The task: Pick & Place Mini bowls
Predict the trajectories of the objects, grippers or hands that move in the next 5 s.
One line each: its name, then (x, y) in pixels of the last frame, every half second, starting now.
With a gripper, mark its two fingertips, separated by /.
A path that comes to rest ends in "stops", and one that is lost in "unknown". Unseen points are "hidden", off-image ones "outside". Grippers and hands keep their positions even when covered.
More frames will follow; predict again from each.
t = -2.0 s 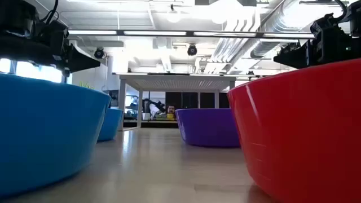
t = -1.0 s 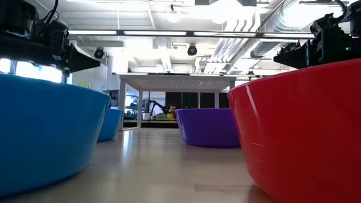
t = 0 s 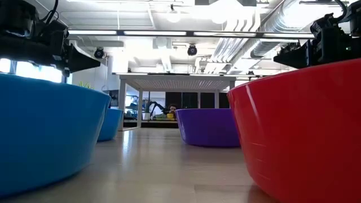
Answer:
robot's left gripper: (100, 67)/(100, 67) (100, 68)/(100, 68) (100, 68)/(100, 68) (100, 67)/(100, 67) (96, 56)/(96, 56) (99, 70)/(99, 70) (93, 85)/(93, 85) (86, 102)/(86, 102) (86, 103)/(86, 102) (87, 114)/(88, 117) (82, 124)/(82, 125)

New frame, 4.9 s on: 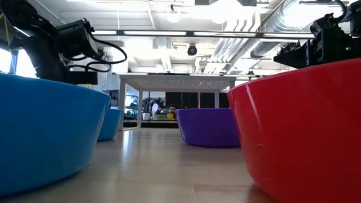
purple mini bowl: hidden hidden hidden hidden (91, 90) (123, 61) (147, 50) (152, 64) (157, 75) (158, 76) (160, 76)
robot's left gripper: (82, 125)/(82, 126) (95, 100)/(95, 100) (93, 106)/(94, 106) (86, 120)/(86, 120) (87, 104)/(87, 104) (121, 51)/(121, 51) (148, 68)/(148, 68) (147, 78)/(147, 78) (145, 80)/(146, 79) (144, 78)/(146, 78) (151, 60)/(153, 59)

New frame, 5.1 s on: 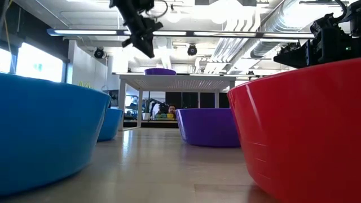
robot's left gripper: (151, 57)/(153, 57) (148, 46)/(148, 46) (143, 54)/(143, 54) (146, 52)/(146, 52) (130, 42)/(130, 42) (116, 59)/(116, 59) (117, 57)/(117, 56) (117, 57)/(117, 57) (116, 60)/(116, 60) stops
robot's right gripper: (274, 60)/(274, 60) (274, 60)/(274, 60) (274, 60)/(274, 60) (274, 59)/(274, 59) (274, 54)/(274, 54) (275, 48)/(275, 48) (277, 62)/(276, 63) (285, 65)/(283, 67) (348, 81)/(338, 84) outside outside

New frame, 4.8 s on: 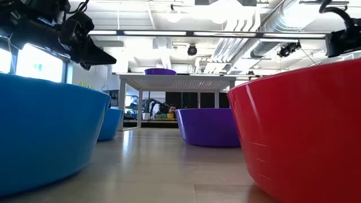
blue mini bowl: hidden hidden hidden hidden hidden (192, 39) (190, 52) (188, 66) (188, 68) stops
robot's right gripper: outside outside (354, 109)/(342, 106) outside/(355, 133) (324, 94)/(324, 95) (214, 34)/(214, 34) (196, 63)/(196, 63) (198, 68)/(198, 69) (200, 69)/(200, 69) (196, 71)/(197, 72) (199, 55)/(203, 57)

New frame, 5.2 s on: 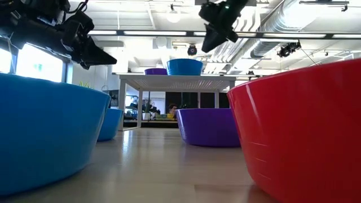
robot's right gripper: (204, 51)/(206, 52) (236, 41)/(236, 41) (296, 43)/(292, 45) outside outside outside outside outside outside outside (324, 111)/(324, 111)

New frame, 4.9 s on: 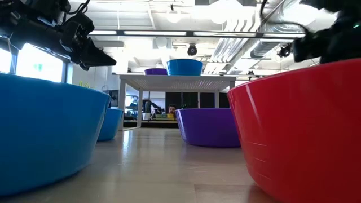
red mini bowl: hidden hidden hidden hidden hidden hidden hidden hidden hidden (269, 75) (251, 51)
robot's right gripper: (333, 110)/(332, 110) (309, 111)/(309, 111) (300, 113)/(301, 113) (295, 85)/(292, 87) (323, 118)/(310, 114) (312, 126)/(311, 125) (292, 67)/(292, 68) (315, 116)/(302, 114) (310, 129)/(306, 128) (292, 98)/(292, 98) (252, 47)/(252, 47)

